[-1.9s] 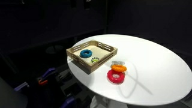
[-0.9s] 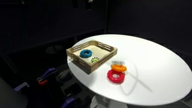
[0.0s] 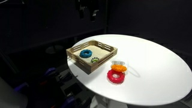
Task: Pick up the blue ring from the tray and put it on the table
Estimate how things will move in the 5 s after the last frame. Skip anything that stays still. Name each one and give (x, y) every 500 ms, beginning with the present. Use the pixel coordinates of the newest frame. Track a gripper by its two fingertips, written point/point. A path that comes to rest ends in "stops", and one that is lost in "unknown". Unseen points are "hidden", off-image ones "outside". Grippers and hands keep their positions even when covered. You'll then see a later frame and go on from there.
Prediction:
gripper: (92, 21)/(83, 20) (92, 32)/(84, 30) (91, 38)/(83, 35) (91, 39)/(83, 36) (91, 42)/(83, 39) (91, 47)/(84, 43) (92, 52)/(85, 48) (93, 54)/(86, 50) (93, 56)/(86, 53) (92, 57)/(87, 54) (91, 57)/(88, 55)

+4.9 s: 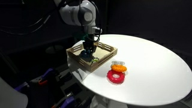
blue ring: (86, 54) (87, 53) (91, 50) (97, 47) (104, 46) (110, 50) (115, 55) (115, 56) (116, 58) (115, 58) (114, 59)
gripper: (91, 57)/(88, 55) (91, 56)/(89, 55) (95, 53)/(93, 52) (101, 49)/(98, 48) (109, 49)/(106, 48) (115, 53)/(112, 52) (120, 59)/(117, 57) (122, 62)/(119, 61) (120, 60)/(117, 59) (120, 59)/(117, 59) (120, 61)/(117, 61)

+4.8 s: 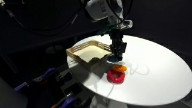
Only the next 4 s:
blue ring: (115, 59) (113, 60) stops
gripper: (120, 61)/(117, 60) (119, 62)/(116, 61) (120, 61)/(114, 61) (121, 59)/(113, 59) (121, 54)/(112, 54) (115, 49)/(107, 47) (107, 43)/(98, 40) (102, 33)/(92, 30) (101, 20)/(90, 18)

